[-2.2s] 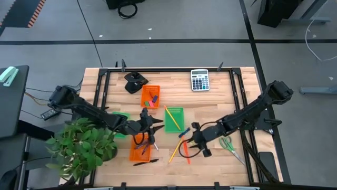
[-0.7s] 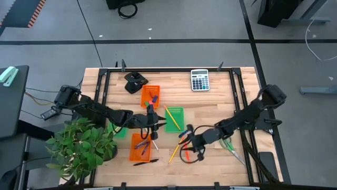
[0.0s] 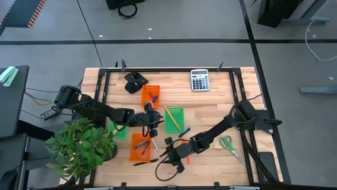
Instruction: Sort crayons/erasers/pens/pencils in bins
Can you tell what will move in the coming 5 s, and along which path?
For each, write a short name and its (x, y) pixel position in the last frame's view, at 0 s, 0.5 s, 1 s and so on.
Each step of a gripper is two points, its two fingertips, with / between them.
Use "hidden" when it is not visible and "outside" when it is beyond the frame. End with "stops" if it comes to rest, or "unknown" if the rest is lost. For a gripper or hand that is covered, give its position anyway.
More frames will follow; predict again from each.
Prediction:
black pen: (146, 163) (146, 163) (146, 163) (146, 163) (146, 162) (150, 162) (162, 161) (162, 161) (162, 161) (164, 159) (166, 157)
robot's right gripper: (162, 162)/(160, 156) (159, 167)/(157, 161) (156, 163)/(155, 158) (158, 162)/(157, 157) (158, 161)/(157, 158) (160, 158)/(160, 157) (173, 157)/(173, 156) (165, 164)/(164, 160) (163, 165)/(160, 159) (162, 161)/(162, 160) (166, 161)/(165, 160)

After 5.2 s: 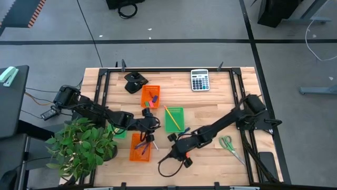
black pen: (167, 156) (165, 147) (163, 139) (161, 133) (160, 132) (158, 130) (154, 125) (145, 116) (133, 115) (127, 116) (123, 117)
leafy potted plant: (82, 148) (82, 148) (82, 148) (82, 148) (82, 148) (82, 148) (82, 148) (82, 148) (76, 154) stops
robot's left gripper: (160, 123)/(160, 127) (162, 128)/(162, 131) (163, 126)/(163, 135) (162, 124)/(163, 133) (161, 125)/(162, 133) (162, 128)/(162, 129) (158, 126)/(158, 127) (139, 119)/(139, 120) (127, 120)/(127, 121) (119, 118)/(120, 119) (116, 121)/(116, 122)
robot's right gripper: (169, 158)/(168, 156) (172, 140)/(172, 139) (173, 137)/(173, 136) (170, 132)/(169, 131) (168, 132)/(168, 130) (168, 129)/(168, 127) (170, 129)/(169, 123) (181, 136)/(181, 129) (185, 139)/(186, 131) stops

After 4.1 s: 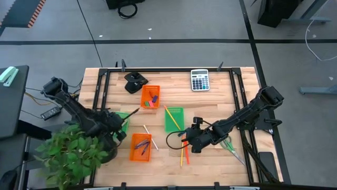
black pen: (130, 115) (126, 116) (122, 117) (121, 122) (120, 123) hidden hidden (120, 123) stops
leafy potted plant: (75, 155) (76, 155) (76, 156) (76, 156) (79, 152) (82, 149) stops
robot's left gripper: (124, 120)/(124, 121) (119, 117)/(120, 118) (115, 121)/(116, 122) (114, 123)/(115, 124) (121, 116)/(122, 118) (130, 112)/(131, 113) (144, 113)/(145, 115) (153, 116)/(153, 117) (162, 122)/(162, 124) (164, 117)/(163, 119) (162, 128)/(161, 129)
robot's right gripper: (187, 138)/(187, 131) (188, 138)/(189, 131) (188, 138)/(188, 131) (188, 138)/(188, 131) (188, 138)/(188, 131) (187, 138)/(187, 131) (190, 147)/(190, 140) (190, 160)/(189, 152) (189, 172)/(189, 164) (183, 170)/(185, 162) (183, 163)/(186, 156)

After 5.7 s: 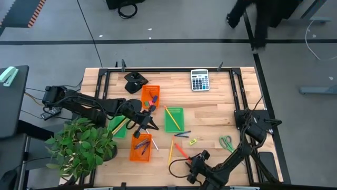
robot's right gripper: (189, 165)/(191, 160) (194, 163)/(194, 161) (196, 168)/(198, 163) (189, 163)/(191, 157) (181, 157)/(184, 151) (181, 158)/(184, 152) (187, 159)/(189, 154) (187, 160)/(189, 155) (189, 160)/(191, 155) stops

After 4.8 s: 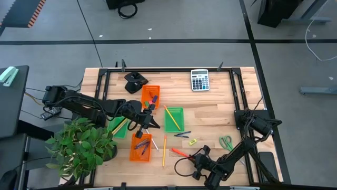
orange-red pen: (182, 154) (181, 153) (177, 145) (175, 133) (174, 128) (169, 125) (163, 119) (159, 115) (158, 113) (158, 111) (155, 110)
robot's left gripper: (160, 127)/(159, 128) (160, 128)/(160, 128) (161, 127)/(161, 128) (164, 126)/(163, 128) (164, 121)/(163, 128) (164, 117)/(163, 124) (162, 112)/(162, 120) (161, 111)/(161, 119) (161, 108)/(160, 115) (159, 110)/(159, 111) (155, 109)/(155, 111)
robot's right gripper: (190, 159)/(191, 157) (189, 159)/(189, 157) (186, 151)/(187, 150) (184, 137)/(184, 136) (181, 131)/(182, 129) (177, 127)/(177, 125) (170, 123)/(170, 121) (166, 112)/(166, 110) (165, 113)/(165, 111) stops

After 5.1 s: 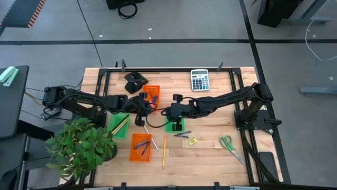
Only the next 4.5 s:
orange-red pen: (155, 110) (146, 109) (136, 111) (126, 114) (123, 117) (121, 120) (120, 121) stops
robot's left gripper: (153, 110)/(153, 111) (145, 109)/(145, 111) (133, 112)/(134, 114) (128, 114)/(129, 115) (125, 116)/(125, 117) (122, 116)/(122, 117) (121, 118)/(123, 122) (126, 111)/(128, 115) (131, 108)/(132, 110) (135, 98)/(136, 100)
robot's right gripper: (167, 115)/(167, 110) (174, 116)/(174, 111) (173, 117)/(174, 112) (173, 116)/(174, 112) (173, 116)/(174, 111) (173, 116)/(174, 111) (173, 116)/(174, 111) (172, 125)/(173, 120) (172, 133)/(172, 128) (174, 142)/(175, 137)

